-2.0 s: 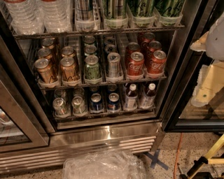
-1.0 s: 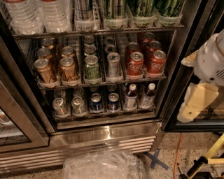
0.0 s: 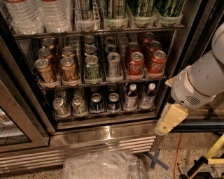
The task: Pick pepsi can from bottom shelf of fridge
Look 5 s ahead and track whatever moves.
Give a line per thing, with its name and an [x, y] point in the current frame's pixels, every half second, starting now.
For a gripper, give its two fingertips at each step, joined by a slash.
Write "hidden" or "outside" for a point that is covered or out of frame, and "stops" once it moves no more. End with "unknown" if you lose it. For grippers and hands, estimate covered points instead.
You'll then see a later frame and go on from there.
robot gripper: [157, 133]/[166, 83] [143, 139]/[157, 95] [134, 141]/[152, 102] [127, 142]/[147, 106] [120, 143]/[143, 109] [114, 151]/[138, 118] [111, 153]/[139, 124] [112, 149]/[142, 122] [113, 146]/[145, 119] [113, 141]/[147, 117] [113, 137]/[147, 115]

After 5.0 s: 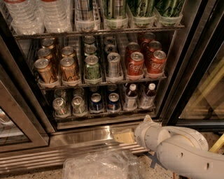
robot gripper: [113, 137]/[147, 115] [109, 133]/[143, 115] [109, 133]/[144, 116] [103, 139]/[138, 124] [94, 146]/[128, 133] [93, 146]/[127, 133] [92, 145]/[126, 132] [92, 139]/[126, 130] [93, 132]/[127, 125] [93, 127]/[127, 121] [93, 126]/[126, 120]

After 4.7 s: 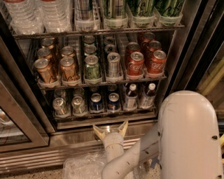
robot gripper: [93, 126]/[127, 121] [92, 125]/[126, 120] [92, 122]/[125, 118] [93, 118]/[125, 115] [98, 115]/[125, 112] [103, 111]/[125, 110] [104, 108]/[125, 107] [104, 105]/[125, 105] [105, 104]/[124, 103] [106, 102]/[123, 102] [107, 101]/[122, 101]

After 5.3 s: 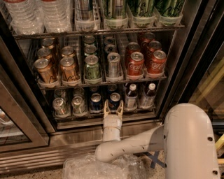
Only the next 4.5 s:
blue pepsi can: [114, 102] [114, 102] [114, 102] [114, 102] [114, 101] [115, 100] [114, 100] [115, 105] [117, 110] [119, 112]
blue pepsi can: [112, 92] [112, 92] [112, 92] [112, 92] [112, 92] [112, 92] [112, 94] [113, 100] [113, 102] [113, 102]
robot gripper: [107, 100]/[122, 100] [107, 100]/[122, 100] [106, 99]/[122, 99] [106, 99]/[122, 99] [107, 98]/[122, 98] [107, 97]/[123, 96] [106, 98]/[123, 97] [107, 102]/[124, 102] [109, 107]/[126, 106] [111, 109]/[128, 109]

